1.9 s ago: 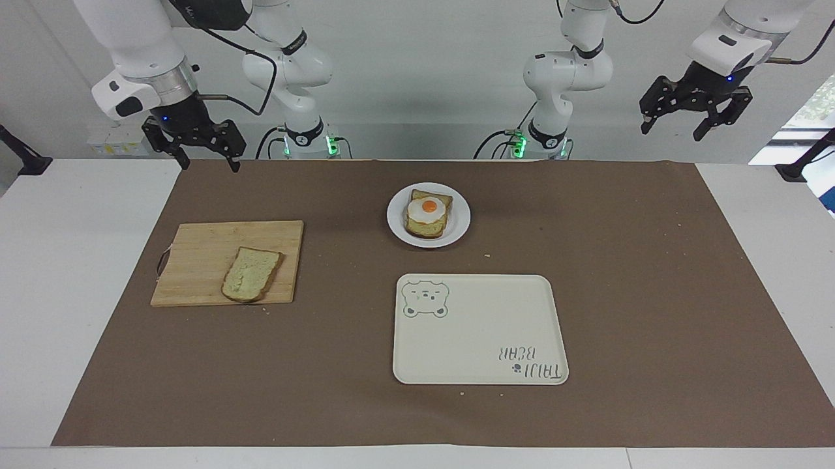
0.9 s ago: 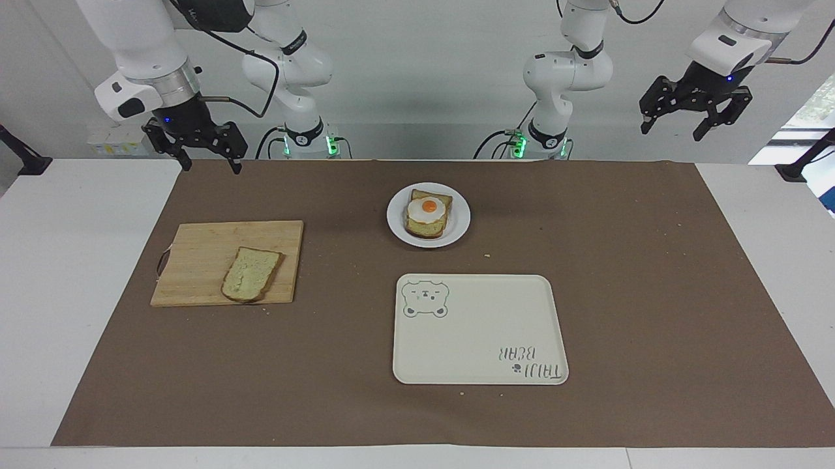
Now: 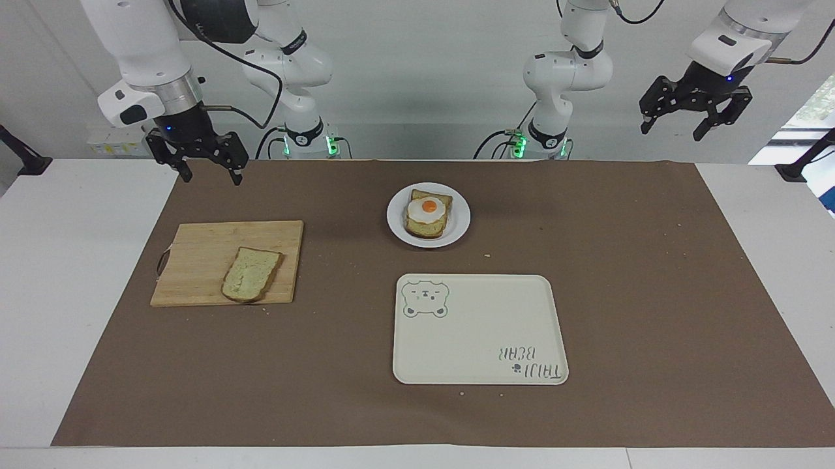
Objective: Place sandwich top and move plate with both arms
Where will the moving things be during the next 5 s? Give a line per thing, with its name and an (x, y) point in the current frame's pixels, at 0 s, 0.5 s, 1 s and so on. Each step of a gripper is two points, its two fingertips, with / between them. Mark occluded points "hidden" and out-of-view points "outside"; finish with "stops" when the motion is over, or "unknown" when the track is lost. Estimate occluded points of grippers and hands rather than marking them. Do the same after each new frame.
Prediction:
plain bread slice: (252, 274) (252, 274) (252, 274) (252, 274) (252, 274) (252, 275) (251, 275) (251, 264) (277, 225) (335, 214) (396, 211)
robot's right gripper: (190, 179)/(237, 182) (193, 194)/(239, 196) (210, 245)/(249, 244) (217, 270)/(250, 270) (217, 276)/(247, 275) (229, 278)/(241, 278) (231, 280)/(235, 280) (227, 267)/(231, 266) (254, 229)/(258, 227) (314, 220)/(318, 218) (378, 214)/(382, 213)

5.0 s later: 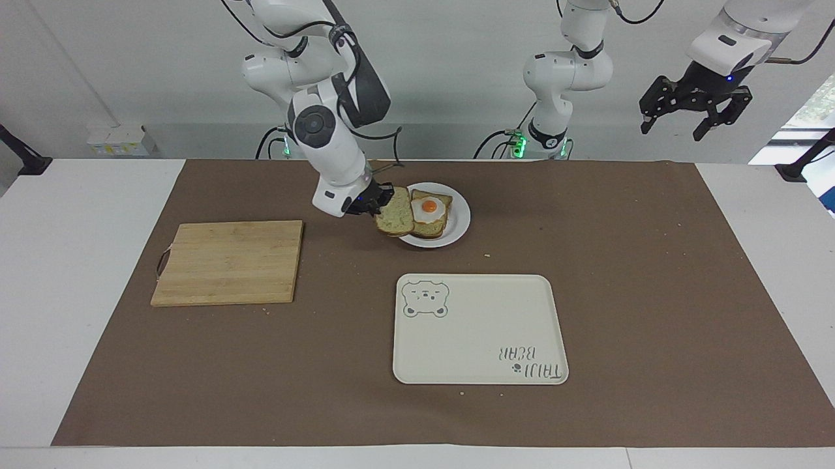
plain bread slice: (394, 211) (422, 205) (432, 203) stops
robot's left gripper: (647, 130)/(696, 136) (647, 130)/(696, 136) (647, 130)/(696, 136) (647, 130)/(696, 136) (647, 130)/(696, 136) (647, 130)/(696, 136) (645, 130)/(694, 136) (606, 149)/(646, 161) (527, 186)/(555, 201) (482, 197)/(505, 213) (466, 204)/(483, 218)
robot's right gripper: (375, 214)/(379, 213) (407, 206)/(411, 205) (413, 207)/(417, 206) (400, 217)/(427, 210) (343, 229)/(380, 224) (267, 217)/(310, 218) (216, 183)/(260, 188) (174, 145)/(217, 154) (183, 139)/(227, 147) (189, 145)/(233, 150) (188, 147)/(234, 150)

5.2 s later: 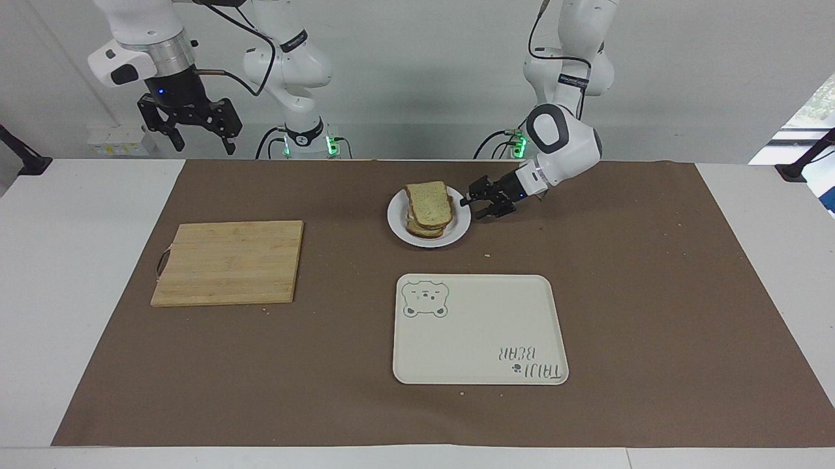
plain bread slice: (429, 203) (429, 203) (421, 201) (442, 209) (467, 239) (486, 282) (488, 300) (484, 305) stops
white round plate: (428, 215) (428, 215) (423, 213) (444, 223) (469, 255) (488, 298) (490, 315) (485, 319) stops
bread with fried egg: (428, 214) (428, 214) (422, 211) (442, 221) (467, 253) (486, 296) (488, 312) (483, 317) stops
robot's left gripper: (461, 206)/(475, 218) (455, 213)/(463, 220) (454, 212)/(454, 213) (476, 218)/(477, 218) (507, 250)/(508, 251) (530, 292)/(530, 293) (522, 312)/(522, 313) (520, 309)/(528, 316) (549, 299)/(577, 313) (618, 245)/(662, 258) (650, 170)/(701, 181)

